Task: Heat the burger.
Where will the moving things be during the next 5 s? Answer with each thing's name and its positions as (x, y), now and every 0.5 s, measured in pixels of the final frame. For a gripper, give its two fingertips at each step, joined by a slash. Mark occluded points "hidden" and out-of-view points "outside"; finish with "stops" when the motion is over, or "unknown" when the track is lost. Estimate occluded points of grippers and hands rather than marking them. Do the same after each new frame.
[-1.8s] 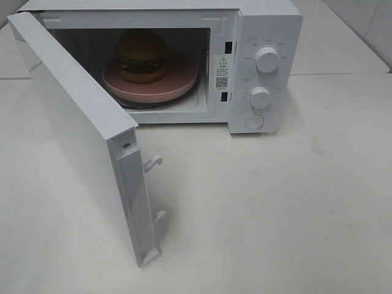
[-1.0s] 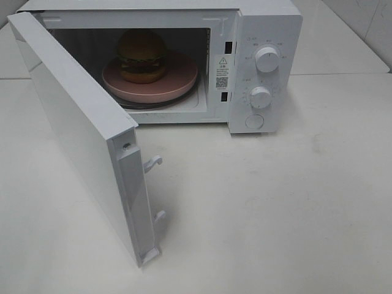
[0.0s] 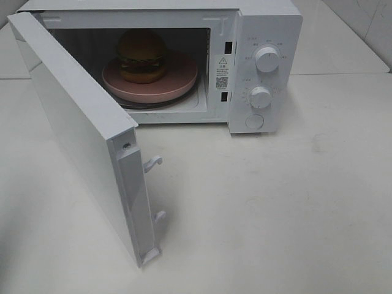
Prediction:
white microwave door: (85, 130) (85, 130) (85, 130) (85, 130) (92, 127) (117, 112) (134, 91) (135, 79) (134, 77) stops
left gripper: outside outside outside (17, 103)/(20, 108) (38, 96)/(42, 100) (78, 82)/(82, 87) (117, 68)/(121, 72) (148, 57)/(152, 60) (163, 58)/(167, 61) (166, 62)/(170, 66) (160, 136)/(165, 139)

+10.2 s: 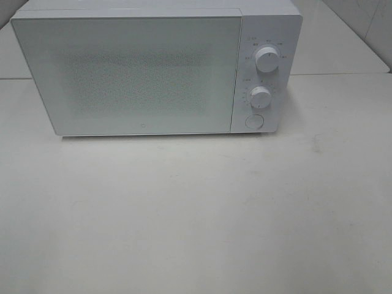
right gripper: outside outside outside (365, 57)/(386, 57) (333, 75)/(361, 75) (300, 92)/(336, 93) (269, 104)/(311, 106) (247, 96)/(289, 97) (240, 91)/(281, 92) (241, 93)/(278, 93) (249, 94)/(271, 94)

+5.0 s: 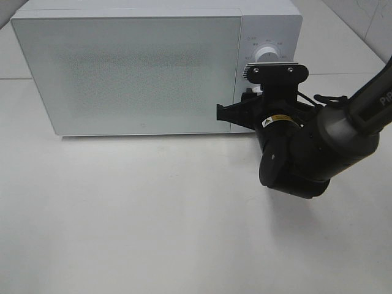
right gripper: (249, 94)/(271, 94) (251, 91)/(269, 98) (252, 89)/(268, 102) (256, 87)/(265, 105) (260, 86)/(260, 107) (262, 87)/(256, 107) (263, 87)/(254, 107) (263, 85)/(254, 108) (260, 81)/(259, 116) (246, 92)/(264, 117) (237, 129)/(265, 136)

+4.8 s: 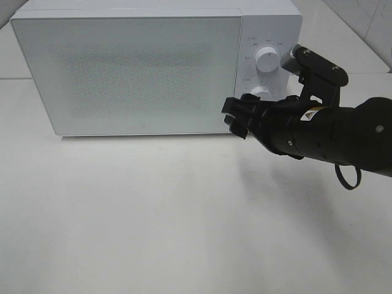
right gripper: (232, 121)/(260, 129) (245, 143)/(272, 147) (284, 158)/(309, 154) outside outside outside outside outside outside outside outside

